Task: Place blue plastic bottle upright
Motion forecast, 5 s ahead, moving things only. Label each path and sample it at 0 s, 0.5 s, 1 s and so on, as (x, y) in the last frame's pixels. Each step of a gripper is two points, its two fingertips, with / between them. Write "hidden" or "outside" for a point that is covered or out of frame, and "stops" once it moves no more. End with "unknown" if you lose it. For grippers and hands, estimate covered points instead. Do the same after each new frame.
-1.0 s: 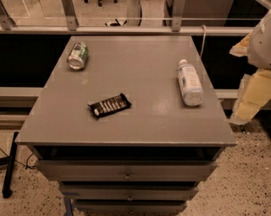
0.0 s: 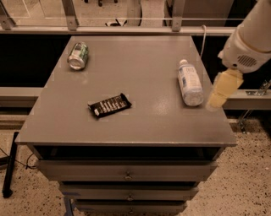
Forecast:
clear blue plastic bottle: (190, 83) (190, 83) (190, 83) (190, 83) (190, 83) (190, 83) (190, 83) (190, 83) (191, 82) (188, 74) (184, 59)
robot gripper: (210, 108)/(220, 56) (191, 93)/(219, 58) (181, 73)/(218, 58) (168, 67)/(210, 59) (155, 70)/(203, 62) (158, 75)/(204, 68) (160, 80)/(204, 73) (165, 83)/(203, 76) (175, 80)/(199, 75) (172, 71)/(194, 64) (168, 57)/(187, 49)

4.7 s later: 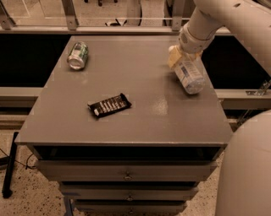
clear blue plastic bottle: (187, 71) (182, 54) (177, 45) (176, 47) (176, 50) (177, 52) (178, 55) (179, 57) (180, 58) (181, 58) (182, 56)
robot gripper: (171, 68)/(192, 60) (166, 51)/(185, 43) (162, 41)/(177, 32) (164, 44)/(176, 33) (166, 48)/(177, 35) (168, 52)/(179, 38) (170, 54)/(181, 41) (172, 56)/(183, 43) (173, 57)/(184, 45) (173, 57)/(185, 45) (173, 58)/(186, 46)

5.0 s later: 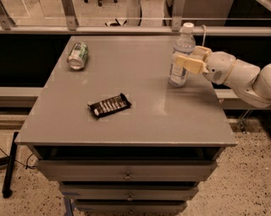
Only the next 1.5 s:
robot gripper: (173, 58)/(186, 46) (184, 65)/(202, 46) (195, 71)/(217, 46) (203, 76)/(227, 46)

